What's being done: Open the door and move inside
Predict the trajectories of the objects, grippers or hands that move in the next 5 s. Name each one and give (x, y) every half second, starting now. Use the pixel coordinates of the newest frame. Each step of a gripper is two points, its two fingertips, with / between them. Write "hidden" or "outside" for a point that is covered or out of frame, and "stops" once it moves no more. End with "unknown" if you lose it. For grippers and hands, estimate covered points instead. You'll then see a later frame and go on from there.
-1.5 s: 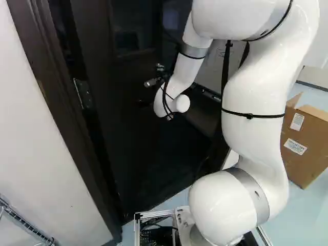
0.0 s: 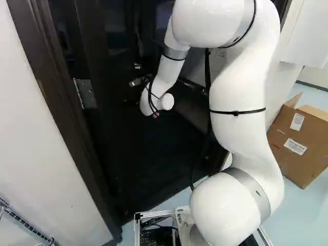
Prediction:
dark brown door with window and lever handle: (109, 92) (104, 92) (99, 93) (94, 94) (93, 94) stops
robot's right gripper: (124, 100)/(141, 93) (119, 100)/(136, 93) (114, 101)/(130, 92) (107, 102)/(123, 93) (103, 102)/(119, 92) (102, 102)/(118, 92) (102, 102)/(118, 92) (104, 102)/(120, 92) (110, 101)/(125, 92) (118, 99)/(133, 91) (126, 98)/(142, 91)

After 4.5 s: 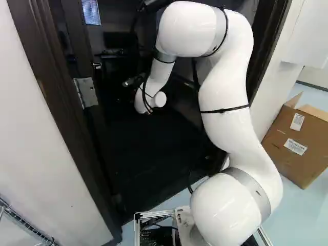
dark brown door with window and lever handle: (90, 95) (90, 95) (90, 95) (90, 95) (90, 95) (90, 95) (90, 95) (90, 95) (90, 96) (89, 97) (81, 101)
robot's right gripper: (118, 99)/(133, 91) (126, 98)/(142, 91) (133, 99)/(149, 92) (141, 100)/(157, 94) (148, 102)/(166, 96) (155, 104)/(174, 99) (162, 106)/(182, 102) (168, 108)/(189, 106) stops

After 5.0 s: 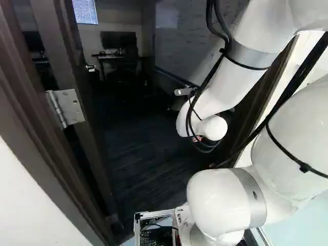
dark brown door with window and lever handle: (81, 101) (76, 106) (73, 110) (73, 112) (68, 116) (61, 123) (57, 127) (55, 130) (53, 133) (48, 141) (42, 152)

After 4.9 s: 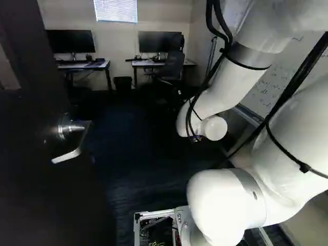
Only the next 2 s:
dark brown door with window and lever handle: (43, 149) (33, 176) (27, 195) (24, 204) (22, 213)

